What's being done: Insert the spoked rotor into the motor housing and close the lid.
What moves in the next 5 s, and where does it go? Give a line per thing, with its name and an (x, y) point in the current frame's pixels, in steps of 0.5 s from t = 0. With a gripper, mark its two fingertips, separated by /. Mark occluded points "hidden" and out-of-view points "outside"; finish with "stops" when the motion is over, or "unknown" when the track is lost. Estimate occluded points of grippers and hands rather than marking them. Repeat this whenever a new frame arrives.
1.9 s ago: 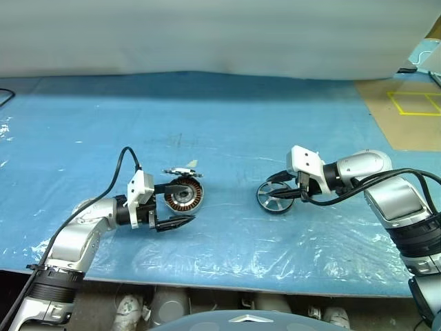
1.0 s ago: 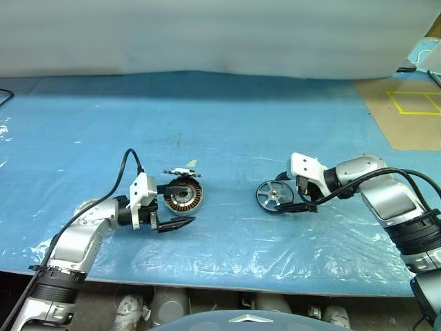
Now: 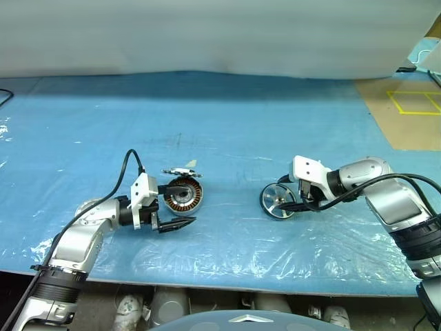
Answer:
spoked rotor: (278, 201) (279, 200) (280, 199) (282, 199) (284, 200) (282, 200) (279, 203) (279, 207) (285, 211) (287, 213) (281, 211)
right gripper: (277, 181)/(277, 207) (281, 182)/(280, 209) (284, 186)/(282, 206) (284, 186)/(282, 203) (285, 186)/(281, 201) (283, 189)/(279, 201) (281, 195)/(277, 208) (278, 195)/(274, 210) (285, 201)/(281, 216) (288, 204)/(285, 218) (283, 203)/(280, 216)

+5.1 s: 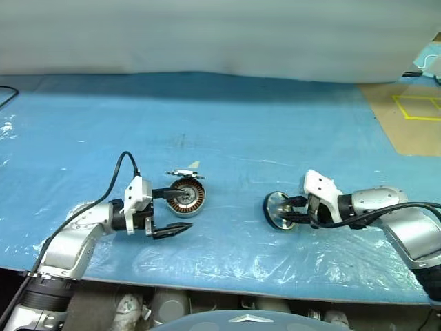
spoked rotor: (280, 210) (232, 196) (204, 197) (196, 198) (188, 192) (187, 187) (187, 188) (187, 188) (181, 191) (177, 192) (177, 192)
left gripper: (189, 193)/(194, 224) (162, 180)/(171, 209) (148, 185)/(162, 214) (151, 185)/(166, 213) (157, 181)/(170, 210) (160, 180)/(171, 209) (162, 180)/(173, 209) (164, 180)/(174, 209) (165, 181)/(176, 209) stops
right gripper: (281, 203)/(278, 215) (234, 188)/(232, 200) (205, 190)/(203, 199) (196, 193)/(194, 201) (190, 186)/(188, 194) (189, 182)/(187, 189) (190, 181)/(186, 190) (191, 181)/(186, 191) (195, 177)/(186, 194) (199, 174)/(189, 193) (206, 173)/(199, 191)

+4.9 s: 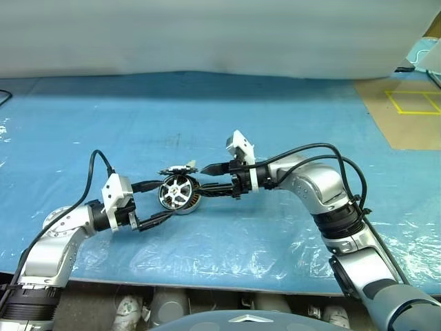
left gripper: (165, 182)/(176, 210) (171, 171)/(183, 201) (174, 179)/(181, 209) (175, 171)/(183, 200) (179, 178)/(183, 200) (182, 182)/(184, 191) (163, 182)/(165, 188) (157, 190)/(159, 195) (160, 188)/(163, 194) (164, 188)/(166, 193) (165, 189)/(166, 195)
right gripper: (200, 172)/(192, 190) (229, 176)/(227, 197) (247, 173)/(239, 191) (243, 170)/(234, 186) (244, 171)/(234, 187) (243, 173)/(234, 187) (209, 178)/(206, 182) (179, 181)/(178, 184) (174, 176)/(173, 180) (174, 180)/(173, 183) (174, 185)/(174, 188)

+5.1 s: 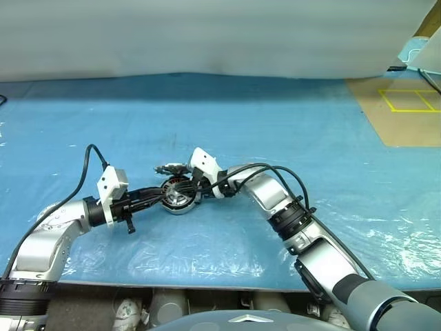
round silver motor lid: (174, 169) (174, 169) (171, 169) (171, 169) (170, 169) (173, 172) (178, 173) (181, 170) (182, 169) (179, 168) (174, 175)
left gripper: (165, 189)/(166, 195) (161, 189)/(163, 194) (161, 190)/(163, 196) (163, 190)/(165, 196) (163, 190)/(165, 196) (163, 190)/(165, 196) (161, 188)/(163, 194) (161, 186)/(164, 192) (161, 185)/(164, 191) (158, 173)/(161, 178) (147, 165)/(149, 171)
right gripper: (174, 185)/(174, 189) (178, 195)/(177, 199) (170, 195)/(170, 199) (166, 183)/(166, 187) (167, 184)/(166, 188) (167, 186)/(167, 190) (175, 184)/(175, 187) (184, 188)/(183, 190) (192, 175)/(191, 177) (204, 155)/(204, 158) (183, 171)/(182, 175)

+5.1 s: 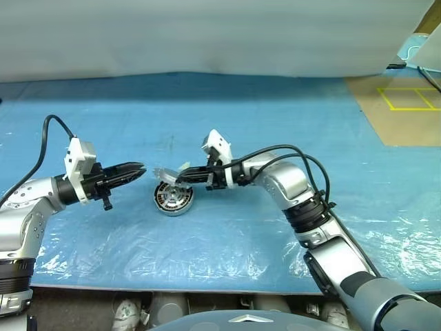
round silver motor lid: (173, 177) (172, 194) (173, 193) (171, 193) (171, 194) (171, 194) (173, 195) (174, 195) (174, 193) (177, 190) (178, 188)
left gripper: (144, 164)/(147, 170) (149, 180)/(152, 186) (162, 191)/(164, 197) (151, 194)/(154, 200) (148, 192)/(151, 197) (152, 188)/(154, 193) (152, 189)/(154, 194) (152, 189)/(155, 195) (157, 190)/(160, 195) (161, 185)/(165, 191) (163, 184)/(166, 188)
right gripper: (177, 177)/(176, 181) (177, 191)/(176, 195) (184, 172)/(182, 182) (175, 175)/(168, 207) (173, 176)/(167, 205) (171, 178)/(166, 203) (173, 179)/(168, 204) (174, 179)/(169, 204) (174, 178)/(168, 203) (177, 176)/(170, 199) (178, 174)/(172, 197)

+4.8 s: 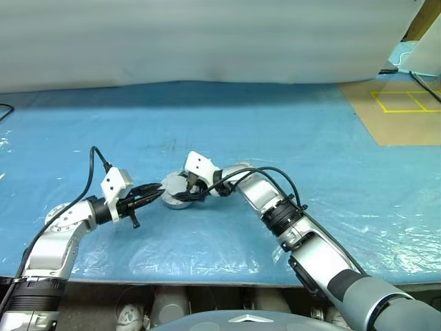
motor housing with copper coils: (178, 191) (178, 192) (180, 193) (185, 190) (185, 191) (184, 191) (184, 191) (184, 191) (183, 191) (184, 184) (196, 168)
round silver motor lid: (178, 188) (178, 189) (180, 190) (185, 186) (185, 186) (184, 187) (183, 187) (183, 187) (183, 187) (183, 181) (194, 164)
left gripper: (162, 184)/(165, 190) (165, 184)/(166, 186) (167, 185)/(168, 188) (172, 184)/(174, 186) (172, 183)/(173, 185) (171, 182)/(173, 185) (171, 181)/(172, 184) (172, 181)/(172, 184) (171, 182)/(171, 185) (163, 163)/(164, 165) (152, 147)/(153, 149)
right gripper: (178, 174)/(172, 197) (178, 175)/(172, 198) (181, 176)/(174, 199) (191, 160)/(181, 188) (193, 169)/(187, 187) (195, 178)/(192, 186) (193, 188)/(191, 188) (192, 188)/(187, 185) (196, 188)/(193, 184) (198, 183)/(196, 179) (209, 169)/(207, 162)

